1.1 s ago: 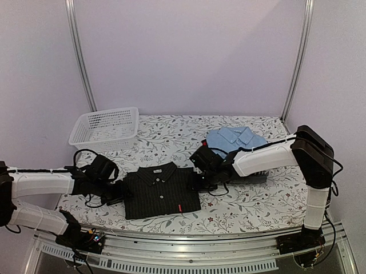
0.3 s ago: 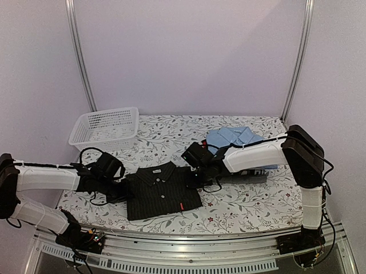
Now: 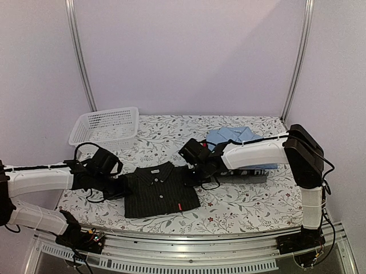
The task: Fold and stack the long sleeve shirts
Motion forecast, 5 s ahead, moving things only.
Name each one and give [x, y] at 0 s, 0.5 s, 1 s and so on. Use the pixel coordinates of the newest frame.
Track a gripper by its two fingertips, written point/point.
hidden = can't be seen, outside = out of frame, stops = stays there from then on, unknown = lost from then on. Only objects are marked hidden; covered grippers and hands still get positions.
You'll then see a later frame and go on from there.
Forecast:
dark pinstriped shirt: [161, 191] [156, 186] [166, 160] [206, 136] [236, 135] [242, 142] [242, 146] [242, 146] [242, 146] [242, 146] [245, 146]
robot's left gripper: [132, 194]/[132, 194] [128, 185]/[128, 185] [138, 156]/[139, 156] [179, 130]/[180, 130] [211, 132]/[212, 132] [216, 138]/[217, 137] [197, 151]/[209, 149] [169, 136]/[189, 130] [143, 137]/[163, 131] [133, 137]/[153, 130] [133, 139]/[153, 132]
robot's right gripper: [186, 183]/[187, 183] [179, 175]/[179, 175] [185, 151]/[185, 151] [234, 123]/[234, 123] [265, 129]/[266, 129] [270, 136]/[273, 136] [267, 132]/[279, 133] [229, 130]/[250, 129] [180, 141]/[201, 139] [176, 160]/[196, 159] [183, 160]/[202, 160]

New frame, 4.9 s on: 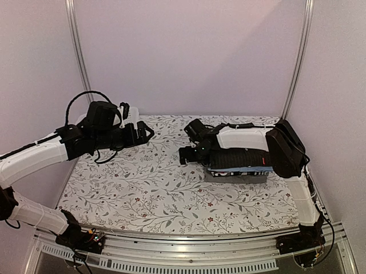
dark pinstriped shirt: [244, 146] [256, 145] [268, 144] [278, 143] stops
light blue shirt: [241, 151] [254, 150] [266, 149] [277, 148] stops
red and black shirt with white lettering: [236, 157] [249, 156] [262, 155] [272, 154] stops
grey shirt: [235, 166] [248, 164] [261, 163] [272, 162] stops
robot's left gripper: [133, 139]/[153, 133] [134, 140]/[154, 134] [135, 142]/[155, 136] [135, 142]/[155, 136] [134, 141]/[154, 136] [123, 130]/[144, 127] [96, 141]/[117, 137] [79, 151]/[99, 146] [72, 148]/[91, 143] [78, 144]/[96, 141] [82, 139]/[101, 139]
robot's right gripper: [181, 161]/[201, 161] [199, 156]/[218, 158] [219, 154]/[238, 156] [226, 152]/[244, 155] [221, 140]/[240, 143] [230, 116]/[251, 120] [262, 136]/[284, 137] [290, 151]/[310, 155] [282, 140]/[303, 139] [279, 141]/[299, 140] [282, 139]/[302, 141]

